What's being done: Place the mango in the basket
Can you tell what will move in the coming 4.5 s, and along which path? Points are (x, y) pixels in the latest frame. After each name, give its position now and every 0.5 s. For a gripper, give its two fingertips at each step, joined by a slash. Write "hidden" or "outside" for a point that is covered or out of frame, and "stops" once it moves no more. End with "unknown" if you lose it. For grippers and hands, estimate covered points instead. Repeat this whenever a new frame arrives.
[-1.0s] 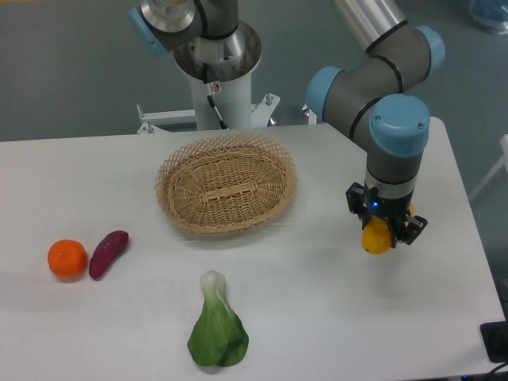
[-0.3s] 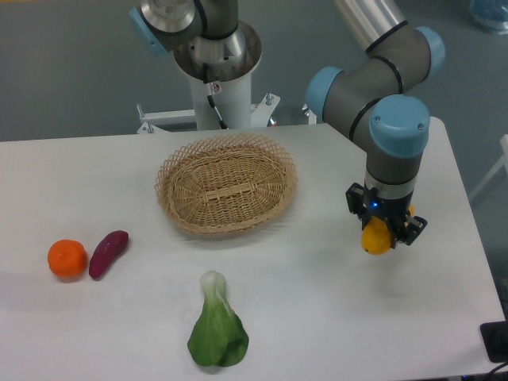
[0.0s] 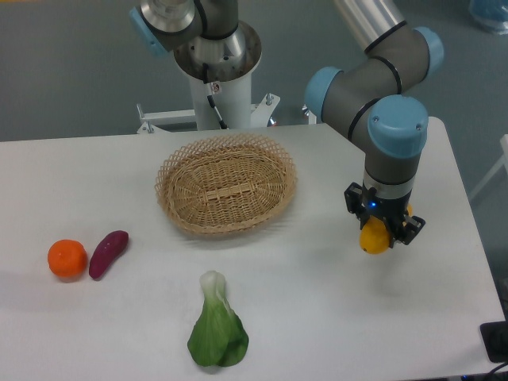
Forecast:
yellow mango: (384, 228) (360, 225) (306, 212) (264, 198) (239, 187) (235, 184) (229, 178) stops
gripper: (392, 242)/(364, 226) (372, 240)/(347, 224) (313, 226)/(292, 208) (261, 211)/(243, 193) (238, 199)/(222, 180) (238, 199)/(220, 176) (239, 200)/(216, 171) (273, 208)/(241, 184) (334, 230)/(296, 208) (366, 244)/(325, 223)

